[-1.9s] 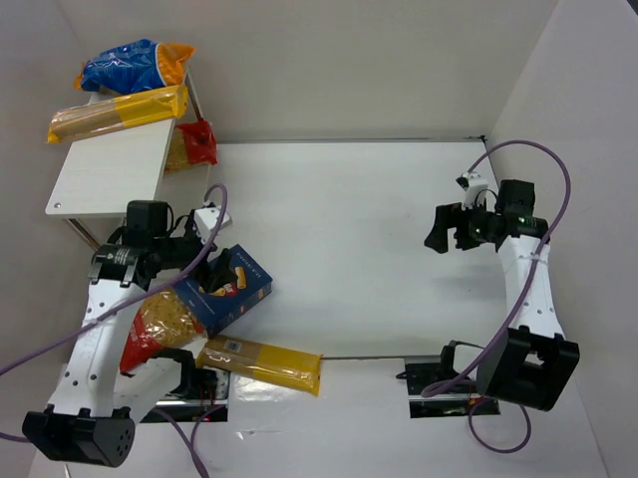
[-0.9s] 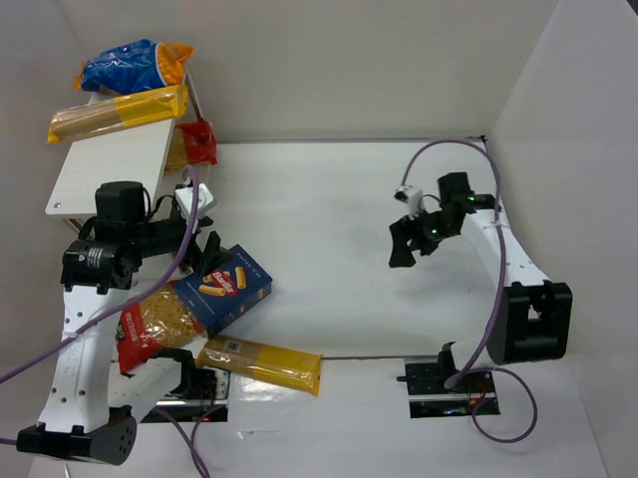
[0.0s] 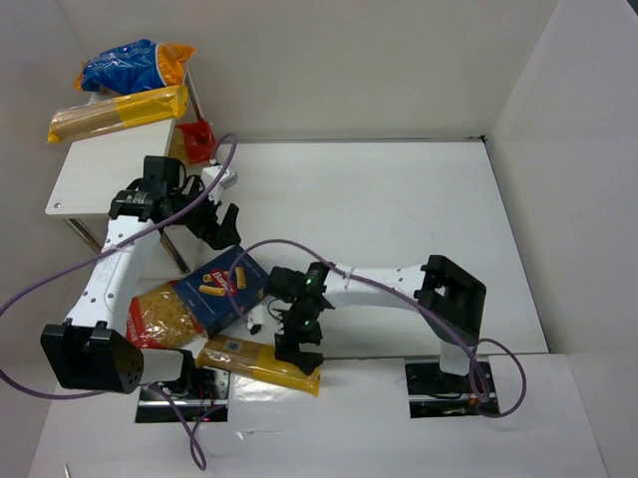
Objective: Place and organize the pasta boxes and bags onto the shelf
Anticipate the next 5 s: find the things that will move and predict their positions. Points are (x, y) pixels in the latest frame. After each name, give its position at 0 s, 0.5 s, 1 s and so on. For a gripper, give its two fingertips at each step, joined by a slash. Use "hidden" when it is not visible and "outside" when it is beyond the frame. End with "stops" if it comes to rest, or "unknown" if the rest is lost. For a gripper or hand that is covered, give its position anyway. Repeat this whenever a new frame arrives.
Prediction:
yellow spaghetti bag: (259, 364) (259, 364) (259, 365) (255, 362) (280, 338) (328, 282) (340, 242) (332, 231) (330, 237) (330, 239) (327, 234)
blue Barilla pasta box: (222, 290) (222, 290) (222, 290) (222, 290) (222, 288) (233, 265) stops
robot's left gripper: (218, 220)/(240, 240) (218, 216)/(242, 235) (216, 216)/(240, 235) (215, 216)/(240, 235) (213, 218)/(238, 237) (213, 225)/(237, 245) (212, 230)/(236, 251) (212, 234)/(236, 255) stops
robot's right gripper: (306, 372)/(302, 342) (294, 378)/(293, 345) (288, 386)/(288, 353) (283, 374)/(284, 362) (312, 339)/(314, 326) (353, 291)/(358, 279) (357, 247)/(363, 235) (347, 239)/(354, 228) (345, 256)/(360, 233) (338, 261)/(353, 237) (340, 256)/(350, 242)

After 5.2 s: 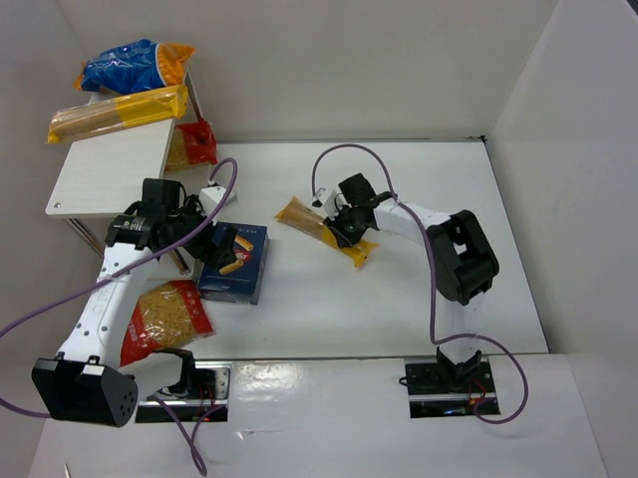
yellow spaghetti bag: (326, 232) (308, 218) (292, 198) (261, 175) (227, 200) (209, 220) (193, 237) (190, 241) (188, 243) stops
robot's right gripper: (341, 245)/(344, 240) (323, 231)/(328, 223) (305, 207)/(309, 199) (276, 187)/(280, 179) (242, 206)/(244, 198) (231, 225)/(233, 219) (208, 241)/(208, 236) (205, 246)/(206, 241) (197, 248)/(199, 238) (196, 248)/(198, 230) (214, 206)/(220, 186)

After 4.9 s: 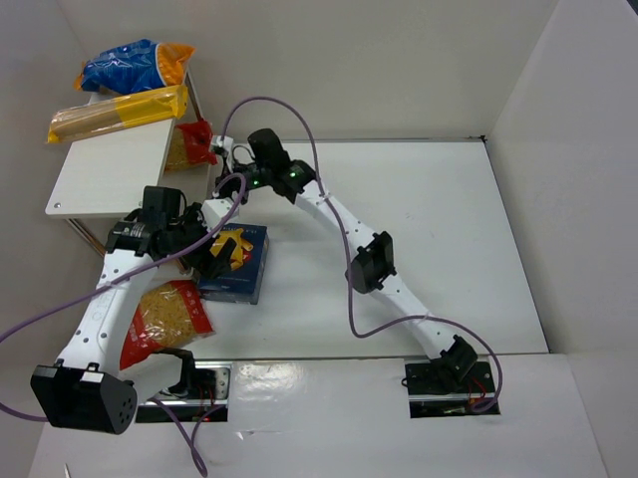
yellow spaghetti bag: (186, 246) (186, 248) (186, 250) (186, 252) (185, 252) (178, 249) (169, 246) (161, 247) (157, 248) stops
robot's left gripper: (208, 244)/(230, 268) (211, 244)/(232, 269) (248, 246)/(264, 273) (248, 242)/(272, 259) (244, 250)/(270, 265) (231, 245)/(259, 258) (215, 246)/(245, 259) (208, 247)/(239, 259) (214, 245)/(244, 260) (229, 245)/(249, 273) (230, 250)/(247, 280)
robot's right gripper: (207, 216)/(213, 196) (246, 193)/(247, 191) (318, 221)/(318, 221) (368, 218)/(368, 218) (368, 218)/(368, 218) (366, 217)/(366, 217) (365, 217)/(365, 217) (365, 217)/(365, 217) (369, 222)/(369, 222) (399, 231)/(424, 221) (424, 235)/(452, 229)

